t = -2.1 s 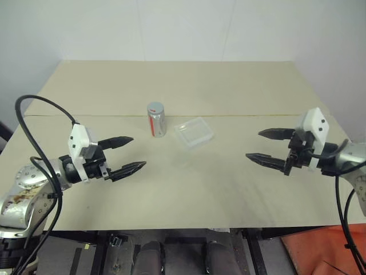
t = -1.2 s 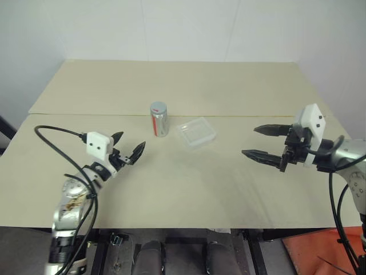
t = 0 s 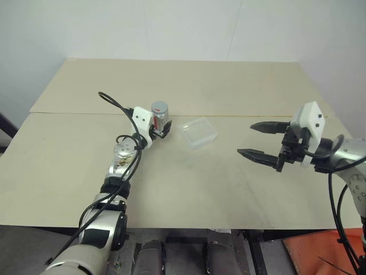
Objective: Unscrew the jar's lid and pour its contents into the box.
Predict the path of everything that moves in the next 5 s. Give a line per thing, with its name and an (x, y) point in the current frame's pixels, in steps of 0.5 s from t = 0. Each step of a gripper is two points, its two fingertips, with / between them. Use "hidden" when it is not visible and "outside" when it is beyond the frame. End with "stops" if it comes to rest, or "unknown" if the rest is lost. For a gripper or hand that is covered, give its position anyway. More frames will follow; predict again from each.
silver jar with red stripe: (160, 121) (160, 119) (161, 122) (177, 127) (180, 129) (179, 136) (176, 149) (169, 149) (167, 132) (173, 127) (171, 129)
gray lid with red arrow: (160, 108) (159, 106) (159, 106) (173, 108) (178, 110) (178, 119) (177, 132) (170, 133) (165, 116) (173, 113) (171, 114)
left gripper: (150, 112)/(172, 120) (153, 113)/(166, 116) (159, 113)/(169, 123) (174, 116)/(185, 129) (178, 118)/(188, 132) (178, 125)/(185, 141) (178, 135)/(181, 153) (170, 136)/(176, 154) (165, 122)/(175, 133) (170, 120)/(180, 130) (168, 121)/(178, 132)
right gripper: (250, 127)/(237, 150) (250, 127)/(237, 151) (218, 99)/(203, 123) (179, 92)/(164, 115) (176, 101)/(163, 119) (171, 109)/(163, 130) (163, 120)/(162, 149) (171, 116)/(169, 143) (192, 94)/(173, 113) (178, 98)/(156, 112) (178, 106)/(158, 117)

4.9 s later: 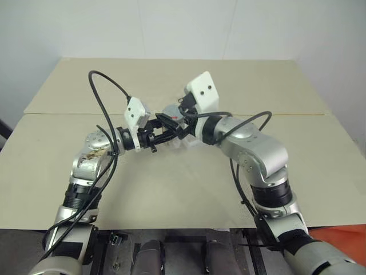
silver jar with red stripe: (173, 128) (164, 132) (163, 132) (174, 125) (174, 126) (171, 125) (170, 126) (171, 128) (173, 129) (173, 129) (170, 144)
gray lid with red arrow: (173, 113) (163, 117) (162, 117) (176, 110) (176, 112) (171, 110) (169, 110) (171, 112) (172, 113) (172, 112) (178, 98)
left gripper: (170, 121)/(180, 132) (162, 123)/(172, 134) (161, 123)/(171, 134) (171, 117)/(181, 129) (171, 118)/(181, 129) (168, 117)/(177, 128) (166, 117)/(176, 128) (168, 119)/(178, 131) (170, 121)/(180, 132) (170, 121)/(180, 132) (170, 137)/(178, 148)
right gripper: (177, 105)/(156, 115) (185, 111)/(166, 128) (200, 106)/(181, 124) (179, 98)/(157, 115) (177, 104)/(158, 110) (185, 102)/(164, 119) (185, 102)/(165, 119) (181, 102)/(162, 120) (177, 102)/(159, 120) (173, 104)/(160, 119) (180, 90)/(165, 105)

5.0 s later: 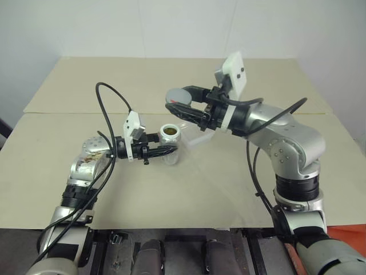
silver jar with red stripe: (170, 144) (162, 131) (155, 120) (157, 108) (182, 78) (198, 95) (168, 72) (152, 109) (157, 120) stops
gray lid with red arrow: (178, 98) (218, 121) (237, 139) (238, 143) (243, 144) (245, 145) (245, 145) (242, 144) stops
left gripper: (170, 137)/(178, 148) (161, 124)/(171, 134) (153, 114)/(164, 123) (155, 103)/(166, 109) (184, 81)/(192, 75) (200, 96)/(209, 99) (170, 75)/(178, 67) (146, 105)/(160, 109) (151, 114)/(165, 117) (146, 119)/(166, 128) (141, 124)/(158, 142)
right gripper: (180, 90)/(165, 105) (221, 115)/(207, 124) (243, 129)/(227, 137) (242, 124)/(224, 135) (229, 118)/(215, 133) (228, 115)/(214, 131) (228, 115)/(214, 131) (229, 113)/(214, 128) (228, 113)/(214, 128) (228, 114)/(213, 130) (232, 119)/(218, 134)

